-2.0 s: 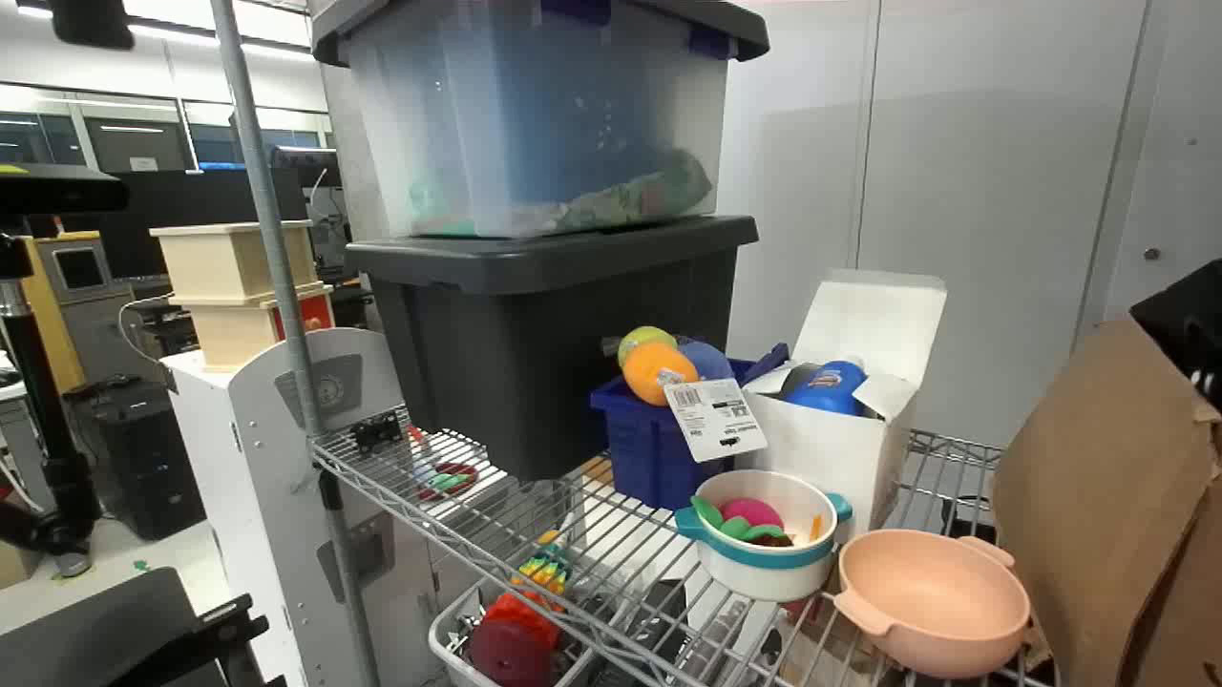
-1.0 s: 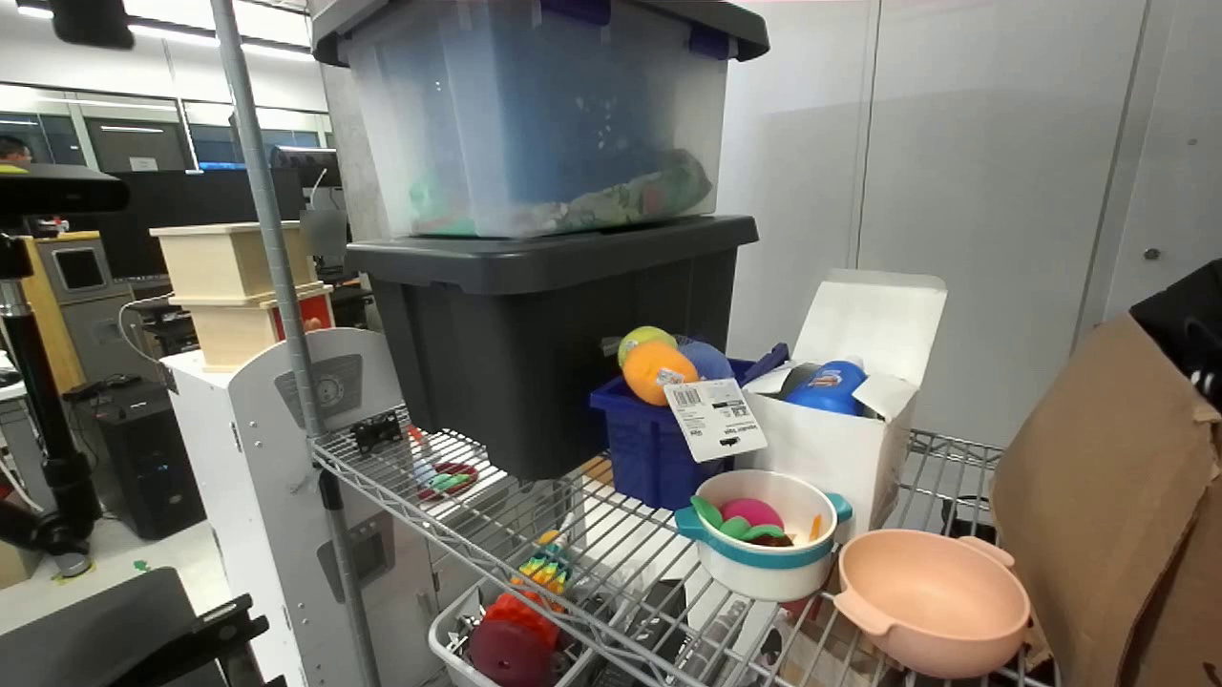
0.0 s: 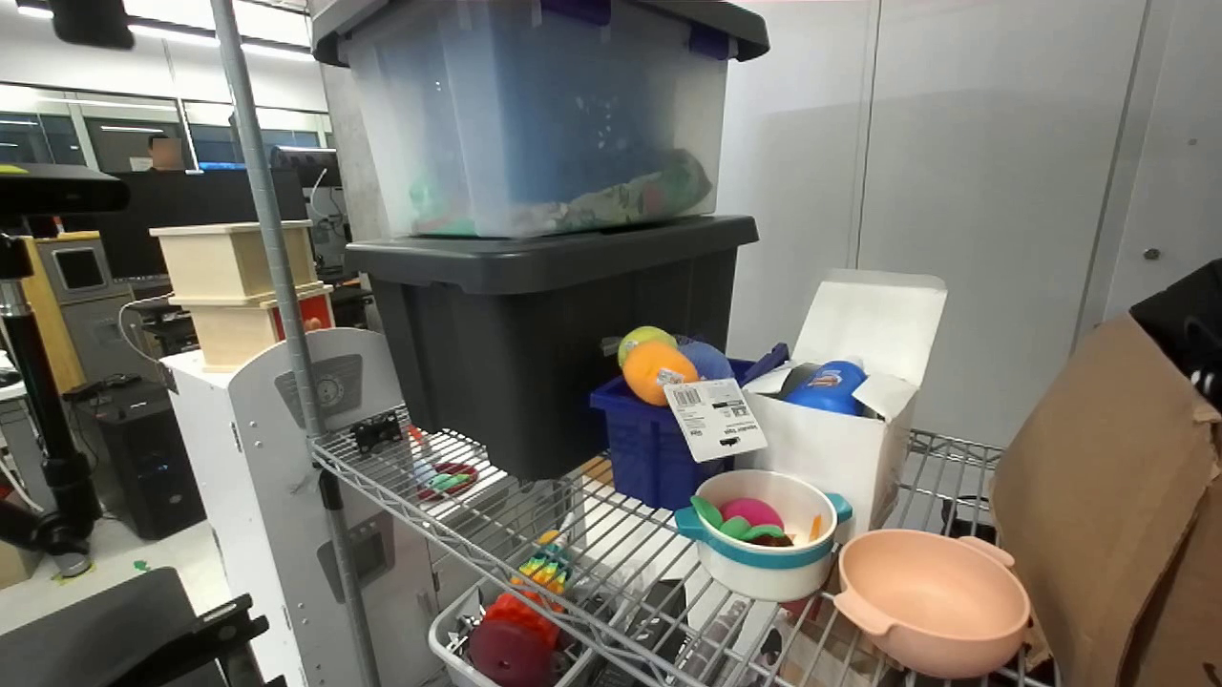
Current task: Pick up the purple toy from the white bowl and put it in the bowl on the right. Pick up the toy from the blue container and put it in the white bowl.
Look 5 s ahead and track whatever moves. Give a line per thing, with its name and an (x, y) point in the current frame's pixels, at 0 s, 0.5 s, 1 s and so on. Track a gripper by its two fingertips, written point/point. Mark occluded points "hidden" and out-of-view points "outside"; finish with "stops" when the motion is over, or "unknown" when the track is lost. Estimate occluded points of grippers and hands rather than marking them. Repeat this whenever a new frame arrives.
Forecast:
gripper: outside/(96, 40) outside/(96, 40) outside/(96, 40) outside/(96, 40) outside/(96, 40) outside/(96, 40) outside/(96, 40) outside/(96, 40) (292, 48)/(267, 112) (590, 233)/(500, 241) (757, 339)/(646, 325)

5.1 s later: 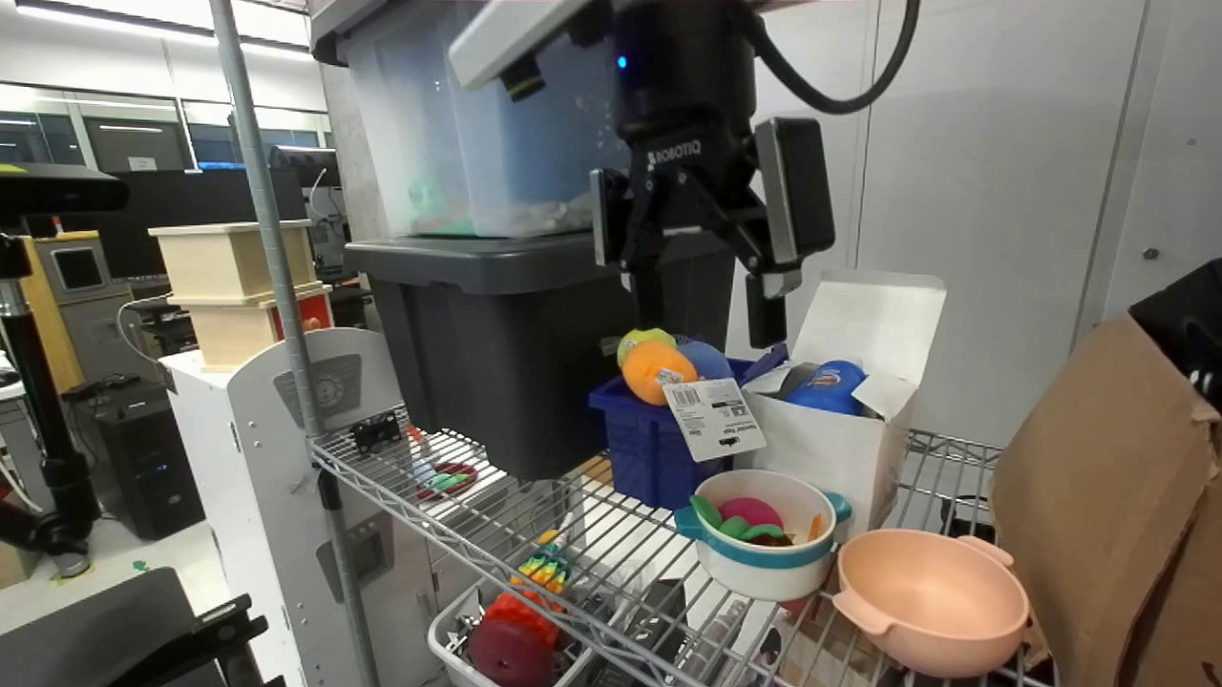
white bowl with teal handles: (764, 534) (764, 534) (764, 534) (764, 534) (764, 534) (765, 535) (782, 538) stops
peach bowl with handles: (932, 601) (932, 601) (932, 601) (932, 601) (932, 601) (933, 601) (945, 606) (955, 611) stops
gripper: (769, 345)/(659, 331) (810, 435)/(707, 409) (862, 498)/(759, 464) (828, 508)/(737, 474) (782, 526)/(702, 489) (779, 541)/(701, 501) (799, 534)/(720, 494) (806, 532)/(728, 492) (795, 510)/(717, 472) (804, 506)/(724, 467) (805, 521)/(724, 480)

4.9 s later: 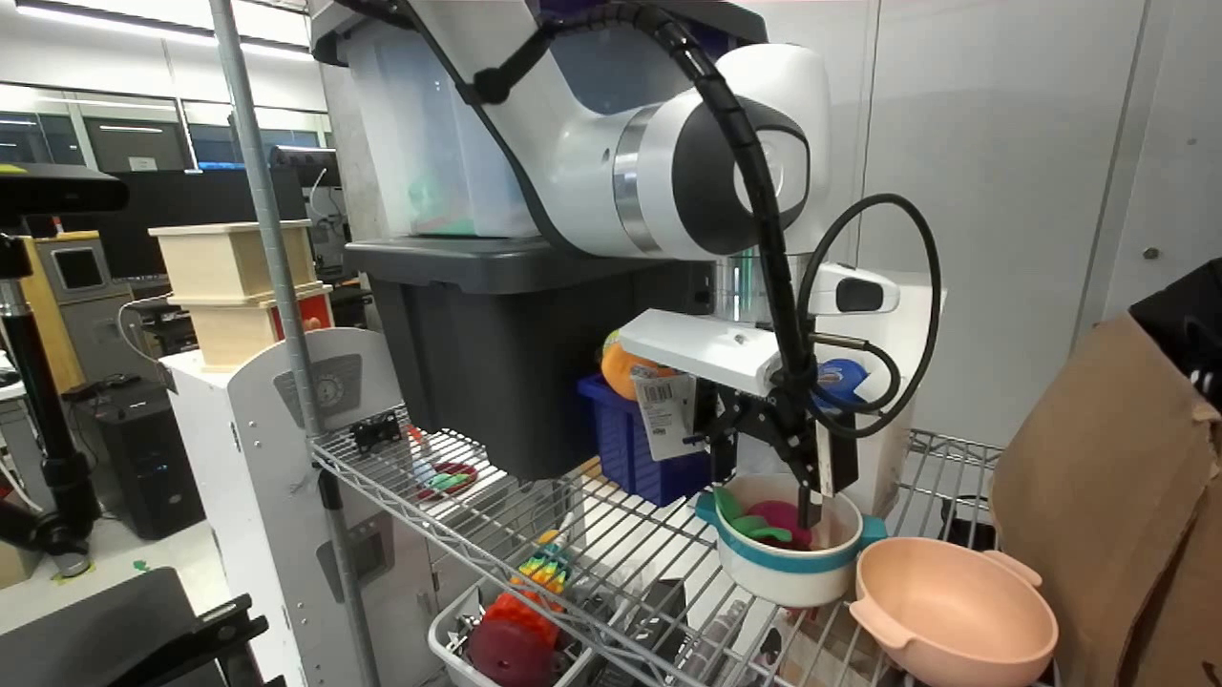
gripper: (806, 522)/(725, 480) (806, 514)/(725, 474) (837, 528)/(752, 486) (840, 552)/(755, 507) (834, 539)/(751, 497) (818, 518)/(738, 480) (810, 507)/(732, 471) (807, 517)/(729, 480) (807, 523)/(729, 485) (787, 546)/(740, 521) (765, 537)/(760, 535)

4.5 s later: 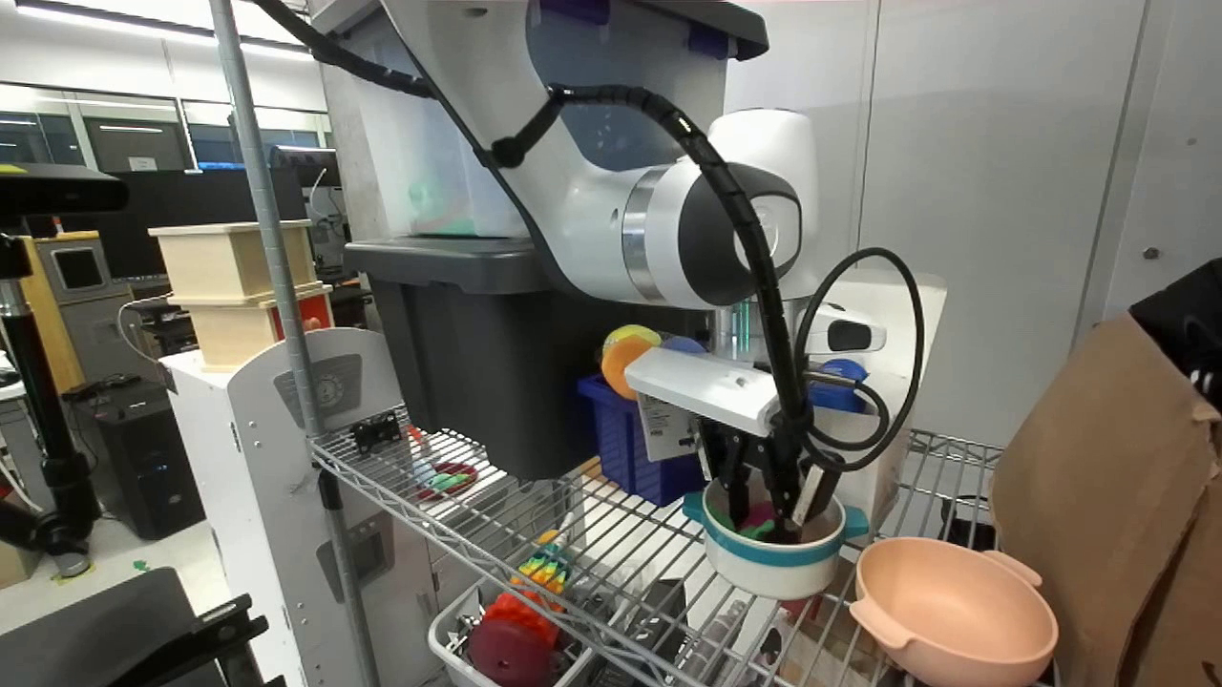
purple plush radish with green leaves: (754, 521) (758, 509) (762, 496) (768, 425) (840, 416) (908, 437) (945, 571) (946, 609) stops
gripper: (785, 546)/(741, 523) (764, 536)/(761, 535) (765, 498)/(762, 496) (767, 421)/(764, 420) (842, 417)/(838, 415) (913, 438)/(907, 436) (974, 460)/(917, 442) (1022, 452)/(888, 415) (942, 417)/(823, 388) (794, 392)/(707, 370) (742, 412)/(659, 387)

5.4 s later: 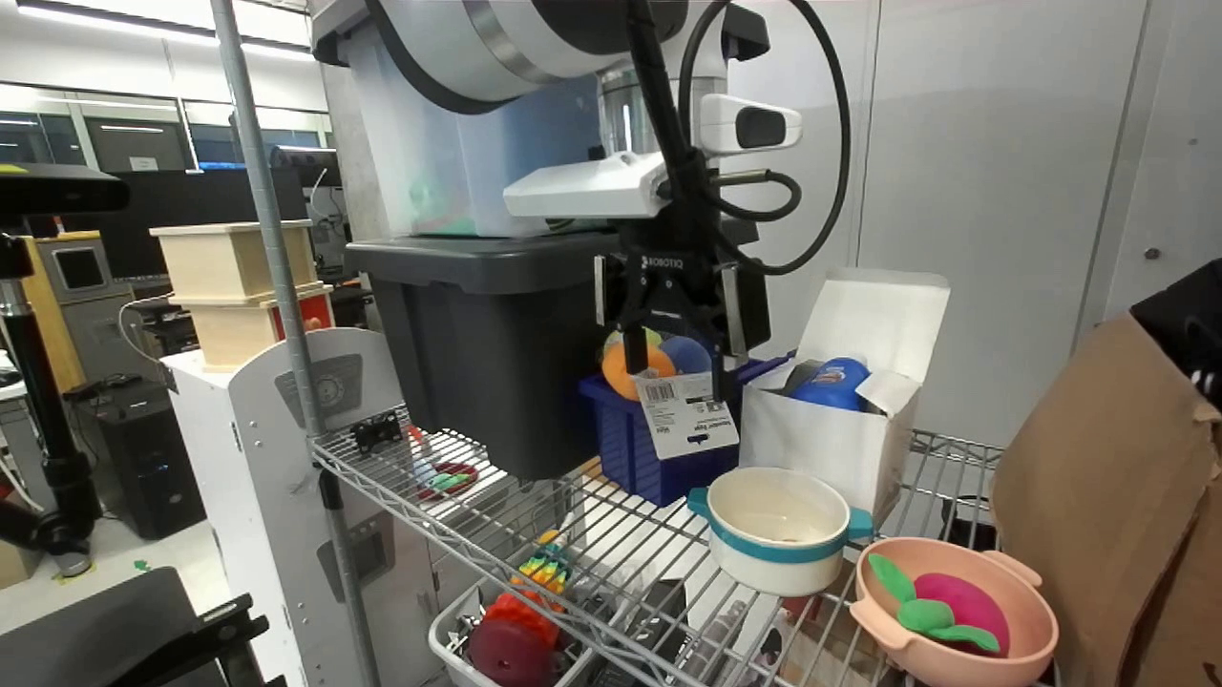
net bag of colored balls with tag: (661, 376) (661, 376) (661, 376) (661, 380) (659, 382) (651, 360) (644, 296) (678, 282) (749, 310) (828, 348) (820, 388)
gripper: (723, 396)/(641, 372) (687, 371)/(613, 351) (675, 405)/(602, 385) (674, 432)/(608, 412) (667, 428)/(642, 420) (660, 389)/(659, 389) (662, 307)/(660, 307) (697, 289)/(696, 289) (774, 310)/(772, 309) (876, 366)/(873, 366) (936, 417)/(932, 417)

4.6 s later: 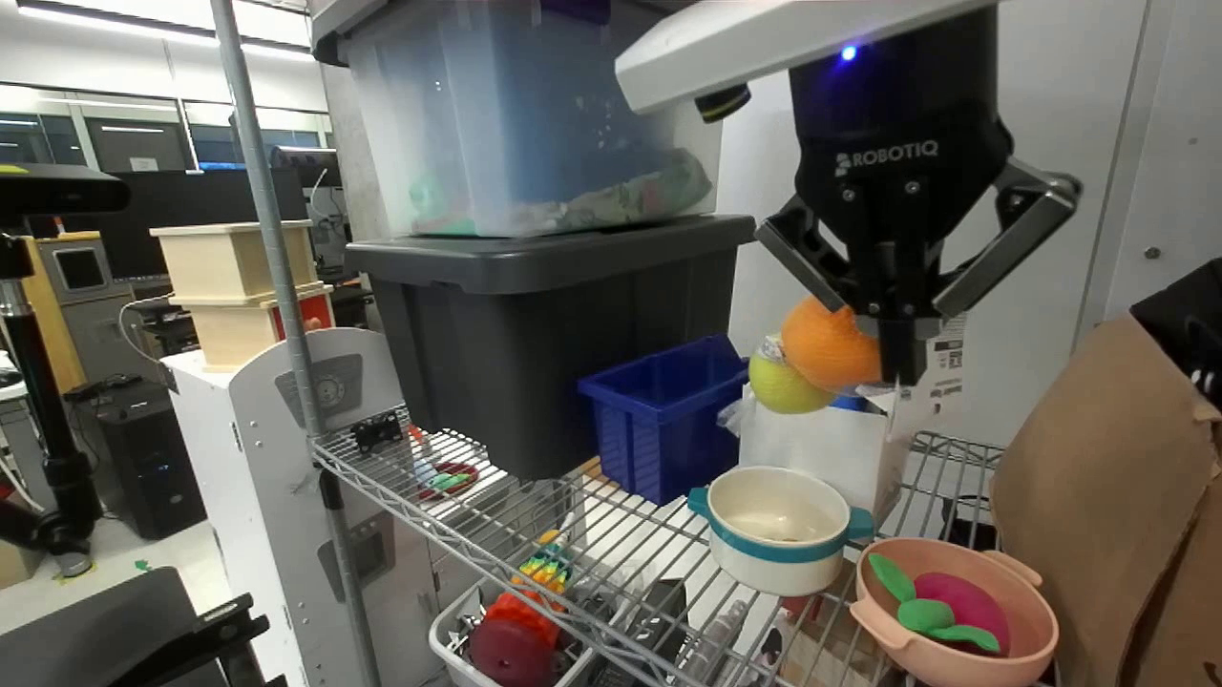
net bag of colored balls with tag: (844, 355) (814, 396) (783, 438) (800, 453) (832, 452) (825, 453) (818, 455) (813, 479) (813, 500) stops
gripper: (905, 377)/(902, 377) (918, 423)/(914, 422) (802, 465)/(799, 464) (864, 469)/(862, 468) (876, 480)/(873, 479) (864, 476)/(862, 476) (852, 470)/(849, 469) (850, 477)/(837, 475) (885, 478)/(803, 466) (896, 487)/(769, 467) (843, 528)/(694, 489)

